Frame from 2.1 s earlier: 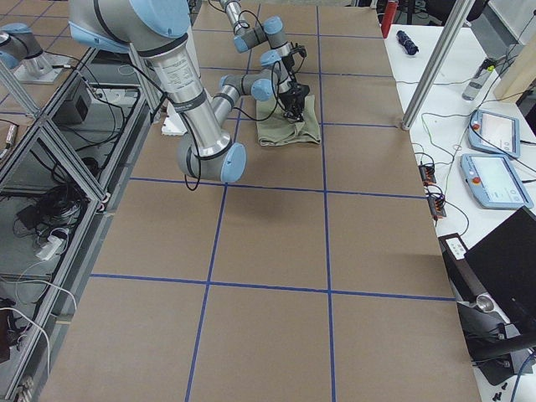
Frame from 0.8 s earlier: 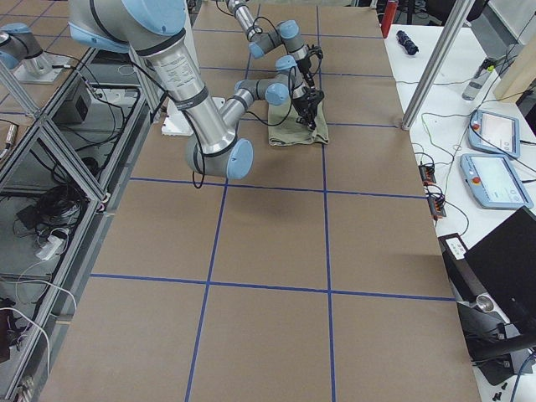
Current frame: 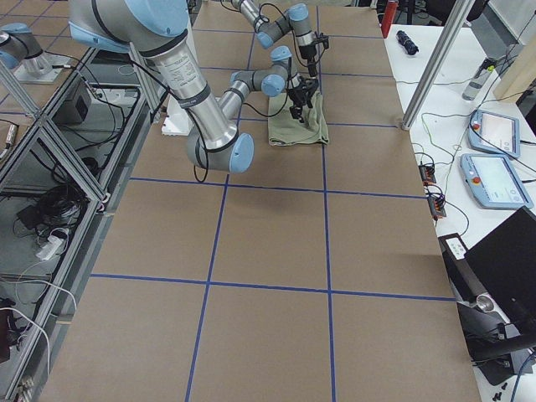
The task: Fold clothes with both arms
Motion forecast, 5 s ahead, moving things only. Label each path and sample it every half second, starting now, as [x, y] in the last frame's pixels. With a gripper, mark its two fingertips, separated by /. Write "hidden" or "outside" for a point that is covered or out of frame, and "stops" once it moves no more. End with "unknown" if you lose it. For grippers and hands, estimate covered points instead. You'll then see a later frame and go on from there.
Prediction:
olive green folded shirt: [297, 118] [297, 118] [297, 118] [297, 118] [297, 118] [297, 118] [305, 115] [312, 112] stops
robot's left gripper: [316, 78]/[315, 85] [316, 77]/[315, 84] [315, 77]/[315, 84] [313, 80]/[313, 87] [306, 90]/[305, 98] [307, 94]/[306, 103] [328, 93]/[330, 103] [337, 86]/[338, 96] [330, 72]/[330, 82] [324, 32]/[320, 43] outside/[318, 3]
robot's right gripper: [311, 110]/[303, 123] [307, 118]/[300, 131] [329, 139]/[323, 150] [337, 134]/[332, 146] [332, 118]/[328, 131] [332, 117]/[328, 130] [332, 118]/[328, 131] [331, 118]/[327, 131] [327, 117]/[326, 131] [327, 132]/[332, 147] [319, 187]/[329, 207]

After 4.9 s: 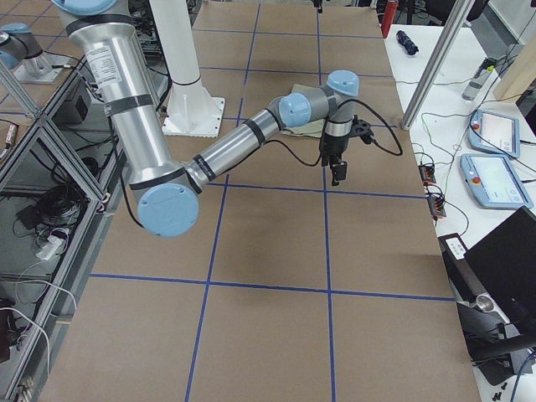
robot's left gripper: [328, 3]/[320, 14] outside outside outside outside outside outside outside outside stops
robot's right gripper: [324, 168]/[334, 187] [289, 232]/[294, 258] [262, 255]/[262, 284] stops

